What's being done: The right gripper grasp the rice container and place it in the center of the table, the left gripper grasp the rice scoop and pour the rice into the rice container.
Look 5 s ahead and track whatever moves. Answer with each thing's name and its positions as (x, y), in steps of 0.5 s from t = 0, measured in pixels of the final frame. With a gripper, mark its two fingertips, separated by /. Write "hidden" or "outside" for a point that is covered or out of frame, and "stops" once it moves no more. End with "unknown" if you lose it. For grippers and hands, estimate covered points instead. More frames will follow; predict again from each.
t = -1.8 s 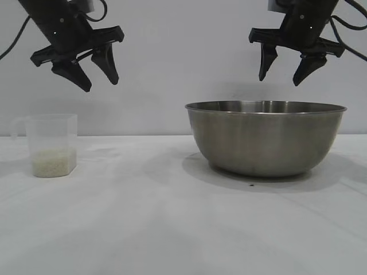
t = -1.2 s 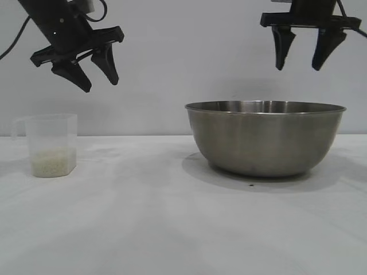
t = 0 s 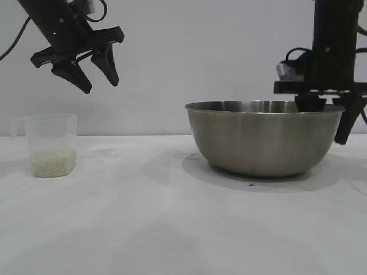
stainless steel bowl: (265, 137) (245, 138) (213, 142) (194, 145) (191, 145) stops
right gripper: (310, 141)/(340, 143) (306, 141)/(313, 144) (276, 140)/(283, 142) (256, 144)/(268, 148) (249, 118)/(277, 122) (282, 61)/(319, 65) (315, 22)/(354, 25) outside outside outside outside

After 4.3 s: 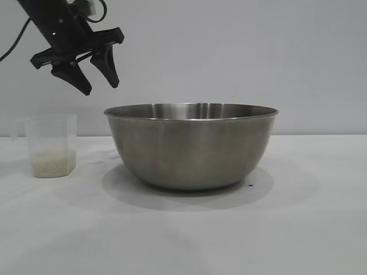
left gripper: (88, 94)/(116, 87) (88, 94)/(116, 87) (88, 94)/(116, 86) (84, 83)/(111, 77) (57, 47)/(85, 41) (5, 16)/(36, 6) outside outside outside outside outside

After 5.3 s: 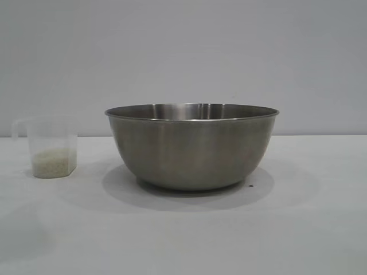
clear plastic measuring cup: (50, 145) (50, 145) (50, 145) (50, 145) (50, 145) (52, 145) (57, 145) (65, 144) (75, 105) (122, 46) (142, 33)
left gripper: outside outside (0, 123)/(0, 119) (8, 122)/(11, 104) (14, 132)/(17, 114) (23, 137)/(27, 123) (36, 133)/(42, 124) (52, 130)/(56, 127) (61, 89)/(64, 88) (107, 24)/(112, 22) (136, 5)/(142, 4)

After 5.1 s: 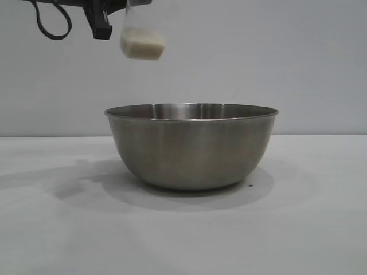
clear plastic measuring cup: (147, 31) (173, 36) (165, 50) (169, 50) (174, 45) (178, 40) (187, 27) (192, 24) (183, 6) hidden (89, 56)
left gripper: (143, 1)/(150, 0) (179, 3)/(184, 0) (178, 20)/(183, 14) (183, 21)/(188, 14) (192, 18)/(197, 11) (201, 13)/(206, 7) (209, 3)/(213, 0) (205, 0)/(209, 0) outside outside (97, 50)/(101, 48)

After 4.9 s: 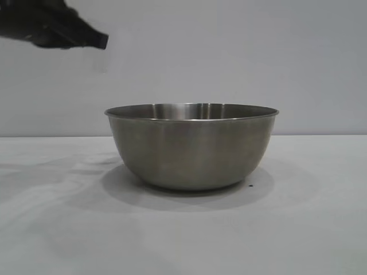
clear plastic measuring cup: (93, 48) (63, 101) (56, 138) (64, 142) (65, 145) stops
left gripper: (103, 43)/(107, 41) (67, 87)/(71, 85) (59, 123)/(63, 122) (61, 131)/(64, 130) (55, 134)/(62, 134) (25, 132)/(40, 122) (14, 96)/(19, 77) (5, 105)/(8, 73) outside outside outside

